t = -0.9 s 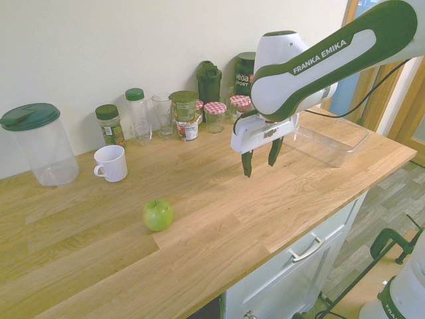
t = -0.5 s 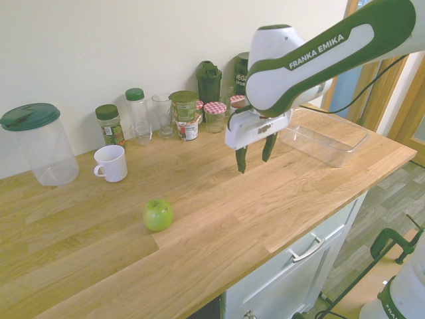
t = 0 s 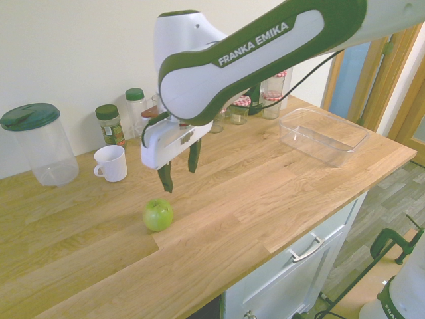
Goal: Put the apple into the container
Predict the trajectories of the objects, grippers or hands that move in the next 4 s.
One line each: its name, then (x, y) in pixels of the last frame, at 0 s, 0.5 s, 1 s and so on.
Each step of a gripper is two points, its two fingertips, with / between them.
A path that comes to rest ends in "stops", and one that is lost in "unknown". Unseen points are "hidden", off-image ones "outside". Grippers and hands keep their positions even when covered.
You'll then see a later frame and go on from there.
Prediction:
green apple: (158, 215) (158, 215) (158, 215) (158, 213) (174, 191) (234, 108) (298, 103) (316, 121) (314, 130)
robot gripper: (169, 192)/(192, 172) (149, 219)/(169, 194) (148, 229)/(167, 203) (150, 228)/(168, 203) (166, 204)/(185, 182) (223, 116)/(247, 105) (286, 109)/(309, 103) (305, 126)/(327, 122) (303, 133)/(324, 132)

